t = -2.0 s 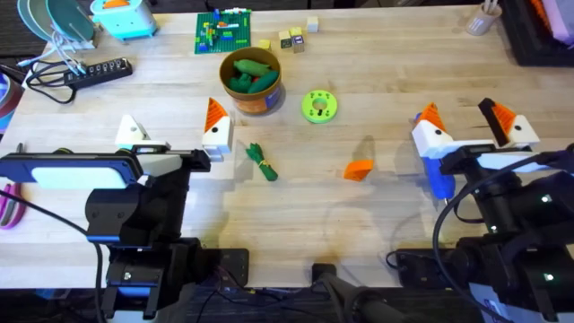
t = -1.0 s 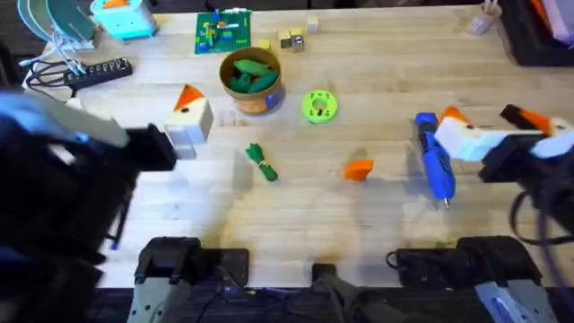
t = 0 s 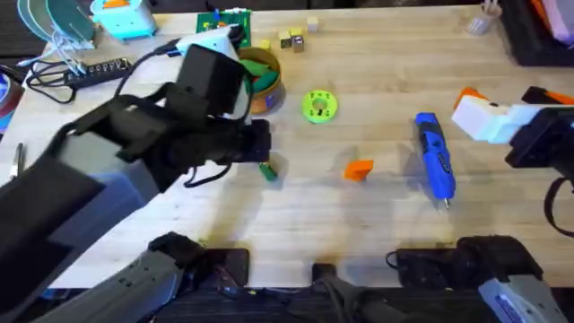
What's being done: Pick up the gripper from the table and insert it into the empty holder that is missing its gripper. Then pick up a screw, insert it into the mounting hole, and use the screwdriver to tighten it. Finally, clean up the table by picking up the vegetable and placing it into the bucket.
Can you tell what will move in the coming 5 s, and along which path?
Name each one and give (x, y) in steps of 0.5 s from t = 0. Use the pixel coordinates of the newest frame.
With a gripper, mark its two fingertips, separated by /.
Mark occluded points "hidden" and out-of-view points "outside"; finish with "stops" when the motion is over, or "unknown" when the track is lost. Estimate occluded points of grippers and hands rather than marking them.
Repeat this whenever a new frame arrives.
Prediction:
left gripper: (206, 112)/(260, 135) (220, 85)/(296, 121) (224, 27)/(332, 40) (224, 17)/(335, 49) (229, 49)/(328, 88) (237, 108)/(314, 146) (240, 119)/(312, 159) (240, 119)/(312, 159) (248, 123)/(317, 169) (262, 128)/(325, 187) (266, 132)/(327, 193)
right gripper: (466, 87)/(527, 89) (466, 87)/(527, 89) (466, 87)/(527, 89) (466, 87)/(527, 89) (466, 87)/(527, 89) (466, 87)/(527, 89) (466, 87)/(527, 89) (463, 89)/(521, 92) (422, 119)/(469, 108) (357, 168)/(388, 132) (355, 177)/(384, 143)

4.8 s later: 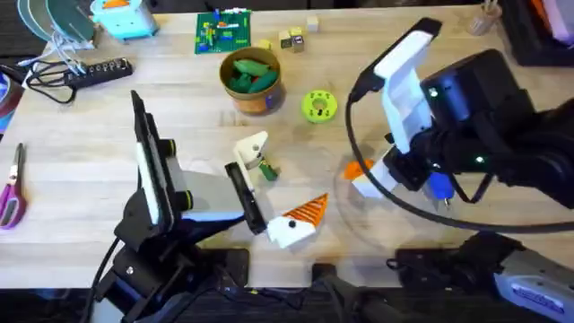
orange gripper finger: (359, 170) (359, 170) (357, 168) (335, 153) (312, 138) (293, 140) (279, 143) (269, 144) stops
left gripper: (266, 132)/(327, 193) (266, 132)/(327, 193) (266, 132)/(327, 193) (266, 133)/(327, 191) (266, 134)/(327, 190) (265, 134)/(326, 189) (263, 132)/(325, 186) (259, 130)/(322, 178) (257, 129)/(320, 175) (257, 130)/(321, 174) (285, 133)/(322, 174)
right gripper: (356, 175)/(386, 140) (352, 179)/(381, 147) (358, 170)/(366, 161) (338, 149)/(346, 150) (318, 128)/(325, 139) (302, 127)/(309, 142) (287, 129)/(294, 145) (274, 128)/(279, 145) (265, 128)/(272, 145) (260, 127)/(271, 145) (257, 127)/(273, 149)

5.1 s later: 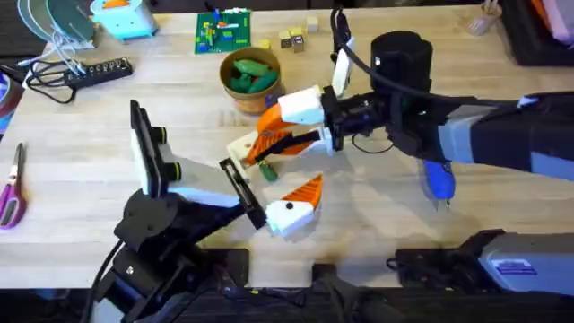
left gripper: (291, 134)/(322, 174) (291, 134)/(322, 174) (289, 133)/(321, 171) (280, 131)/(315, 163) (280, 130)/(315, 162) (285, 135)/(318, 168) (286, 135)/(318, 168) (286, 136)/(320, 169) (288, 137)/(321, 171) stops
right gripper: (257, 127)/(274, 150) (265, 126)/(278, 152) (266, 128)/(272, 144) (256, 128)/(262, 144) (254, 127)/(263, 143) (260, 119)/(277, 135) (281, 91)/(302, 107) (302, 96)/(322, 82) (304, 109)/(326, 91) (306, 123)/(330, 99) (307, 123)/(329, 100)

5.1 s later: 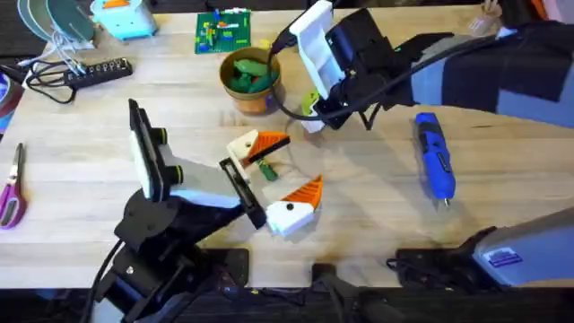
right gripper: (307, 122)/(329, 100) (316, 116)/(323, 109) (315, 115)/(320, 110) (317, 106)/(322, 101) (310, 99)/(315, 95) (264, 109)/(268, 105) (251, 134)/(255, 129) (246, 144)/(250, 140) (245, 145)/(250, 140) (258, 149)/(267, 139) (325, 161)/(349, 129)

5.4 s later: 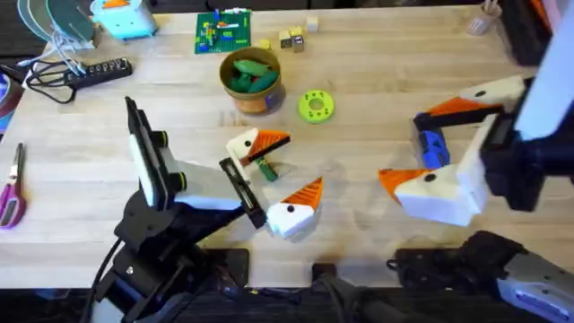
orange gripper finger: (265, 145) (265, 145) (265, 145) (274, 154) (282, 162) stops
small black screw: (248, 144) (248, 144) (248, 144) (255, 154) (262, 164) stops
blue electric screwdriver: (435, 158) (435, 158) (435, 158) (435, 158) (435, 158) (435, 158) (435, 158) (435, 158) (436, 158) (437, 156) (459, 107)
left gripper: (290, 137)/(322, 176) (290, 137)/(322, 176) (290, 137)/(322, 176) (297, 146)/(314, 166) (304, 154)/(306, 156) stops
right gripper: (378, 170)/(414, 121) (351, 179)/(378, 135) (364, 167)/(382, 125) (367, 166)/(382, 117) (370, 164)/(381, 109) (408, 133)/(447, 103) (414, 131)/(456, 111) (413, 136)/(450, 122) (414, 138)/(444, 131) (420, 134)/(442, 129) (445, 83)/(468, 78)

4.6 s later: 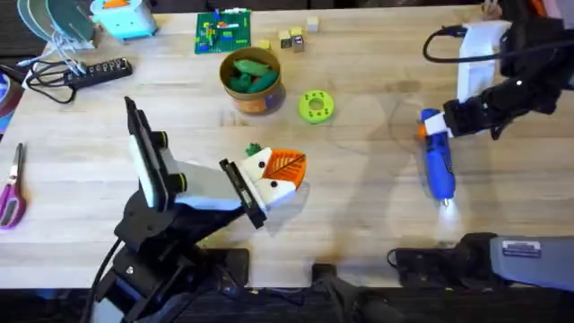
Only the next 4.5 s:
blue electric screwdriver: (438, 156) (465, 94) (388, 81) (311, 67) (262, 66) (256, 77) (256, 82) (255, 74) (265, 66) (264, 72)
right gripper: (421, 133)/(442, 128) (451, 71)/(474, 66) (375, 56)/(394, 43) (298, 41)/(314, 21) (245, 48)/(262, 16) (234, 72)/(255, 30) (233, 73)/(254, 32) (231, 67)/(254, 23) (244, 53)/(265, 13) (243, 57)/(265, 20)

